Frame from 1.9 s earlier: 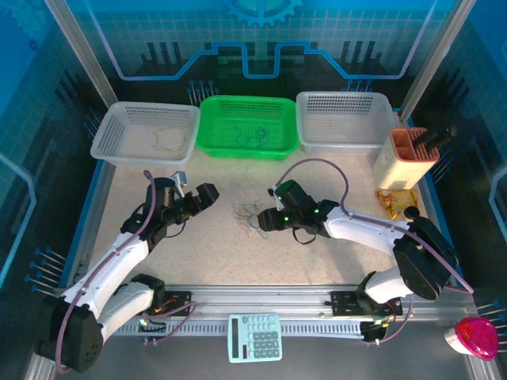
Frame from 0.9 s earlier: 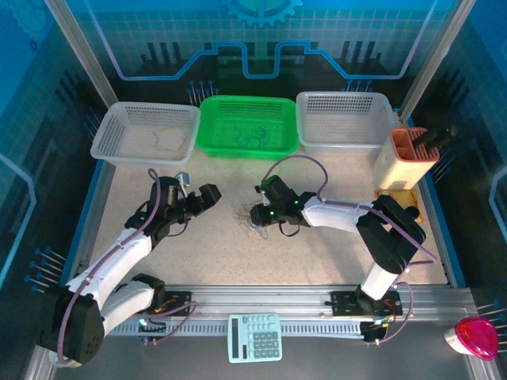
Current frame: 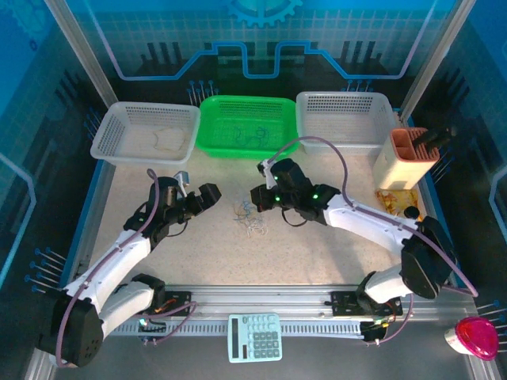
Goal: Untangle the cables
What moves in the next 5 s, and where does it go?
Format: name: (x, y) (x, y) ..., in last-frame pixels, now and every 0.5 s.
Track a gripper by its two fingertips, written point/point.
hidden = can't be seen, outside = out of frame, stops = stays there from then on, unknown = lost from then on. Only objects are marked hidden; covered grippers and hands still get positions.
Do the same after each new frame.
blue cable: (248, 208) (249, 188) (247, 177) (249, 177) (249, 171) (267, 151) (309, 130) (292, 148) (289, 128) (264, 100) (242, 115)
yellow cable: (246, 212) (250, 209) (249, 204) (252, 202) (249, 196) (247, 196) (248, 202) (257, 208) stops
loose white cable: (250, 219) (252, 216) (247, 209) (250, 210) (246, 204) (244, 206) (244, 208) (248, 217) stops
coiled white cable: (256, 226) (255, 222) (248, 212) (252, 212) (247, 206) (246, 208) (246, 210) (253, 219) stops
robot's left gripper: (200, 204)/(219, 192) (208, 200)/(226, 193) (226, 206)/(244, 210) (230, 203)/(247, 207) (243, 202)/(243, 202) (243, 204)/(243, 204) (242, 206)/(242, 206) (234, 201)/(248, 204) (224, 198)/(247, 201) (204, 196)/(229, 196) (199, 194)/(224, 194)
robot's right gripper: (252, 195)/(253, 195) (253, 168)/(253, 168) (251, 157)/(252, 157) (251, 157)/(252, 157) (253, 154)/(254, 154) (300, 103)/(301, 103) (320, 93)/(320, 93) (312, 104)/(313, 104) (294, 95)/(295, 95) (265, 69)/(266, 69) (247, 79)/(247, 79)

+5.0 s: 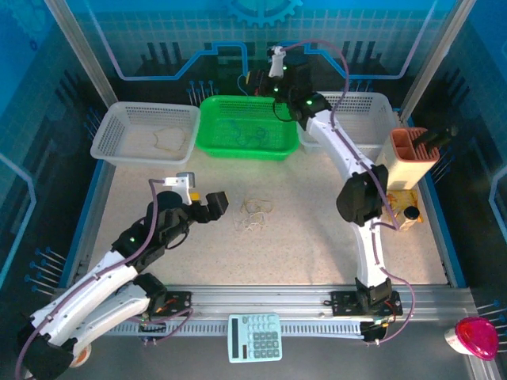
blue cable: (242, 113) (242, 137) (239, 140) stops
yellow cable: (257, 208) (257, 208) (257, 208) (257, 208) (257, 208) (257, 208) (257, 208) (257, 206) (259, 193) (261, 181) (261, 168)
robot's left gripper: (199, 194)/(224, 194) (198, 194)/(223, 193) (202, 196)/(227, 193) (208, 204)/(234, 201) (229, 190)/(248, 192) (239, 193)/(251, 196) (242, 194)/(250, 196) (246, 192)/(247, 192) (251, 168)/(251, 168) (255, 159)/(255, 159) (255, 147)/(255, 147)
robot's right gripper: (247, 77)/(248, 77) (242, 113)/(256, 114) (255, 115)/(271, 113) (265, 189)/(280, 186) (282, 193)/(298, 192) (289, 201)/(304, 201) (289, 202)/(305, 202) (285, 202)/(300, 201) (272, 204)/(288, 202) (266, 202)/(282, 200) (270, 199)/(270, 199)

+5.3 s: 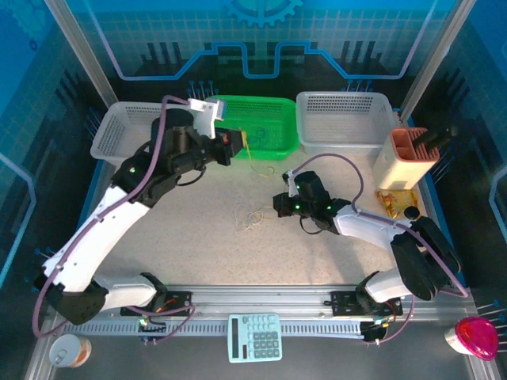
yellow cable: (259, 160) (265, 153) (270, 146) (267, 140) (265, 135) (253, 134) (254, 136) (253, 137) (222, 121) (172, 95) (159, 128)
robot's left gripper: (244, 135)/(244, 135) (224, 140)/(224, 140) (219, 155)/(220, 155) (215, 149)/(218, 149) (200, 133)/(200, 132) (210, 123)/(223, 124) (232, 138)/(241, 143) (240, 138)/(242, 139) (214, 108)/(215, 108) (151, 79)/(151, 79) (138, 99)/(138, 99)
robot's right gripper: (274, 201)/(275, 201) (287, 175)/(288, 175) (289, 132)/(290, 132) (284, 130)/(285, 130) (266, 120)/(267, 120) (254, 126)/(255, 126) (254, 126)/(254, 126) (254, 128)/(255, 128) (253, 138)/(266, 136) (268, 157)/(284, 156) (273, 167)/(290, 167)

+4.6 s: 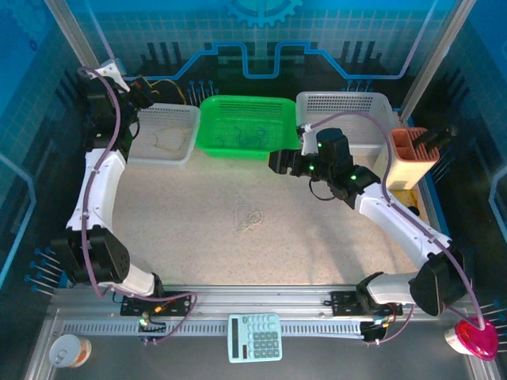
yellow cable: (162, 89) (158, 138) (158, 143) stops
loose white cable: (246, 218) (246, 218) (246, 218) (246, 218) (246, 218) (246, 218) (246, 218) (246, 218) (247, 218) (253, 198) (256, 189)
coiled white cable: (253, 219) (253, 219) (253, 219) (253, 219) (253, 219) (253, 219) (253, 219) (253, 219) (253, 220) (257, 202) (260, 194)
robot's left gripper: (143, 81)/(143, 81) (140, 109)/(143, 107) (136, 118)/(159, 104) (168, 128)/(192, 119) (193, 183)/(215, 174) (196, 192)/(217, 182) (197, 192)/(218, 183) (200, 194)/(221, 184) (201, 195)/(222, 185) (204, 193)/(225, 184) (218, 186)/(232, 181)
robot's right gripper: (269, 157)/(286, 157) (273, 168)/(290, 168) (267, 178)/(285, 176) (265, 185)/(283, 182) (259, 202)/(275, 198) (260, 214)/(270, 211) (260, 210)/(261, 209) (258, 210)/(266, 207) (259, 216)/(259, 216) (260, 192)/(261, 191) (262, 189)/(262, 189)

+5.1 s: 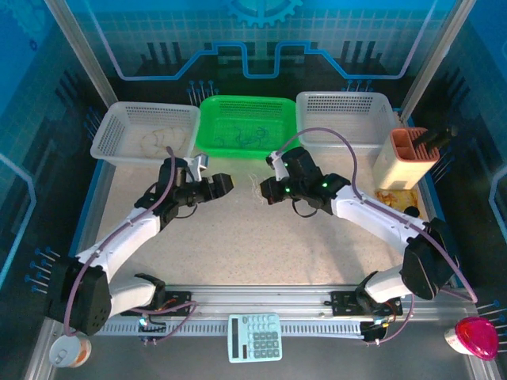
loose white cable: (257, 188) (254, 190) (252, 193) (252, 193) (251, 190) (249, 184) (245, 181) (242, 181) (243, 180) (249, 172) (240, 153)
coiled white cable: (260, 193) (257, 196) (254, 198) (254, 199) (252, 198) (250, 195) (248, 194) (246, 199) (250, 203) (263, 207) (270, 216)
robot's left gripper: (221, 187)/(234, 182) (229, 183)/(239, 184) (236, 183)/(243, 186) (242, 184)/(247, 185) (245, 179)/(245, 179) (240, 165)/(240, 165) (239, 164)/(239, 165) (238, 164)/(238, 164) (237, 164)/(237, 164) (234, 153)/(234, 153) (230, 133)/(230, 133)
robot's right gripper: (262, 189)/(262, 188) (258, 192)/(258, 192) (256, 193)/(257, 193) (256, 193)/(257, 193) (267, 188)/(268, 188) (273, 191)/(287, 188) (275, 187)/(294, 186) (258, 189)/(270, 193) (244, 195)/(257, 199) (258, 204)/(258, 204) (264, 212)/(264, 213)

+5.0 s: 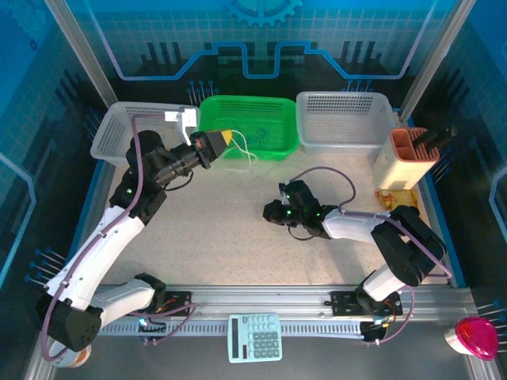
loose white cable: (240, 153) (241, 145) (241, 165) (245, 175) (255, 167) (266, 156) (277, 144) (307, 114) (330, 97) (326, 118) (326, 130)
coiled white cable: (270, 216) (256, 219) stops
robot's left gripper: (230, 132)/(230, 132) (225, 119)/(225, 119) (231, 141)/(231, 141) (237, 150)/(237, 150) (239, 151)/(239, 151) (243, 154)/(243, 154) (240, 155)/(250, 157) (222, 153)/(239, 154) (220, 158)/(237, 154) (221, 160)/(238, 156) (220, 162)/(238, 157)
robot's right gripper: (264, 212)/(264, 213) (260, 209)/(273, 212) (268, 188)/(282, 187) (253, 169)/(264, 164) (246, 165)/(251, 163) (257, 154)/(258, 154) (281, 110)/(281, 110) (328, 84)/(328, 84) (338, 66)/(339, 66) (321, 91)/(326, 92) (310, 107)/(326, 109)

